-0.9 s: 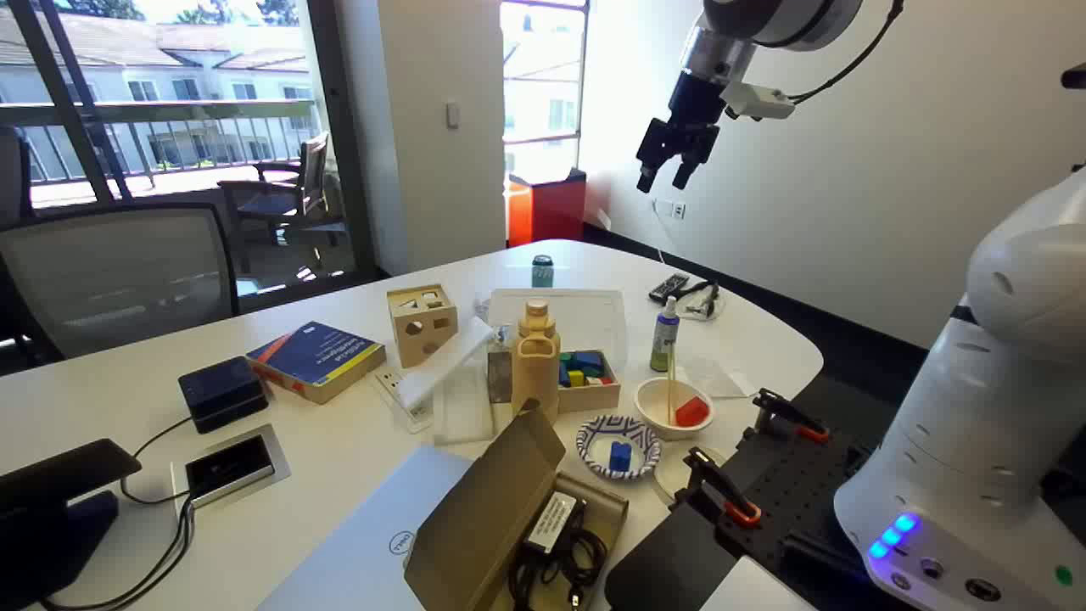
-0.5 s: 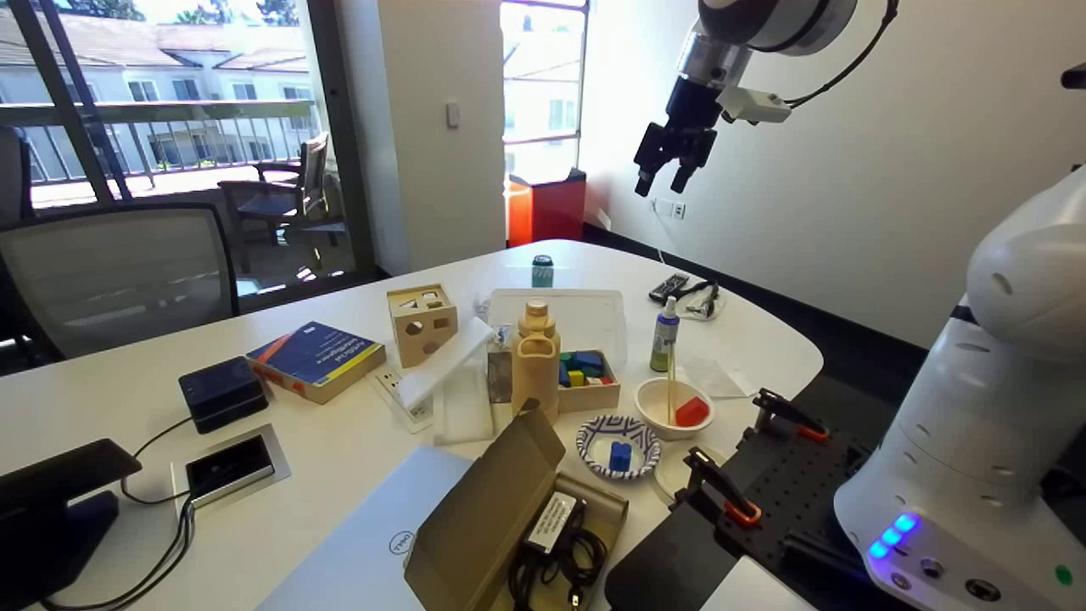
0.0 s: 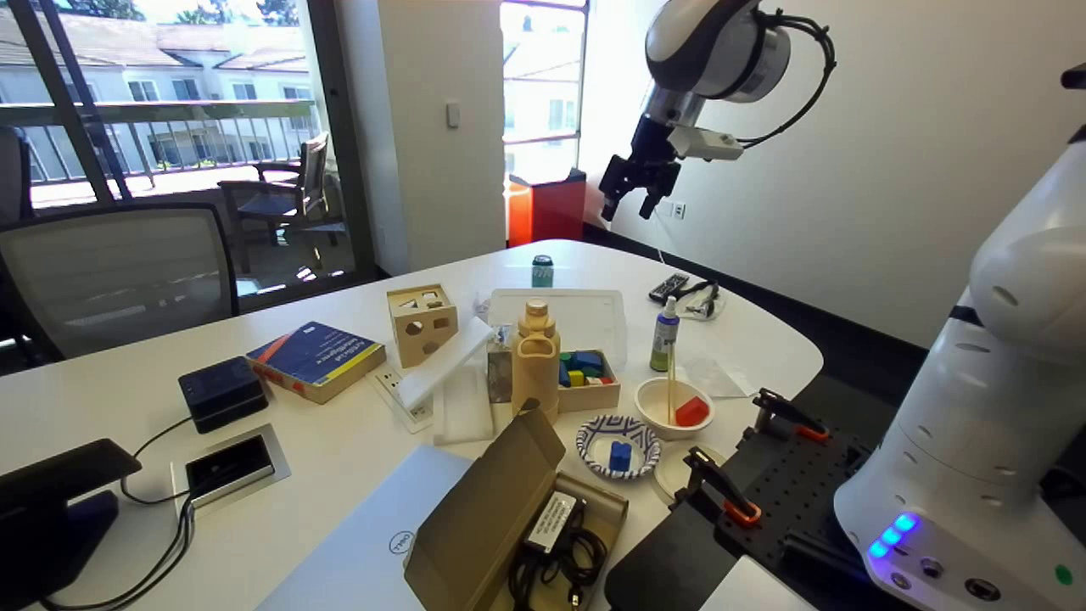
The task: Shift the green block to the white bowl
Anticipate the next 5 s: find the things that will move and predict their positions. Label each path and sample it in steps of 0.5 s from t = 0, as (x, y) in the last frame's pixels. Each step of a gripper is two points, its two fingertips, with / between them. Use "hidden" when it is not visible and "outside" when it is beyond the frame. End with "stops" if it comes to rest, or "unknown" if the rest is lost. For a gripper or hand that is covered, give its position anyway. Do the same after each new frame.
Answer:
gripper: (641, 217)/(608, 219) (601, 269)/(565, 275) (601, 303)/(564, 310) (598, 321)/(562, 327) (591, 330)/(556, 337) (578, 342)/(553, 347) (579, 345)/(552, 350) (572, 351)/(556, 355) (574, 352)/(556, 356) (575, 358)/(559, 362) (574, 362)/(561, 365)

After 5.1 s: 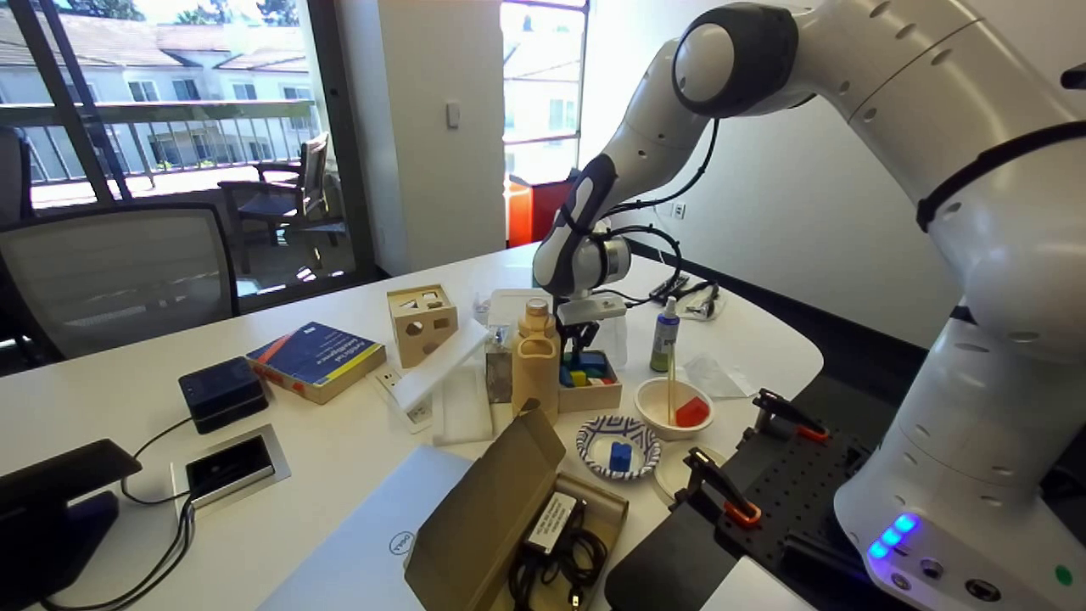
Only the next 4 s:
green block: (568, 368) (563, 359) (575, 348) (616, 361) (647, 365) (656, 378) (660, 398) (663, 407) (663, 407)
gripper: (574, 362)/(561, 365) (565, 350)/(553, 352) (583, 341)/(569, 343) (628, 361)/(612, 362) (662, 360)/(646, 360) (664, 372)/(648, 371) (673, 400)/(657, 397) (682, 402)/(646, 394) (680, 372)/(637, 366)

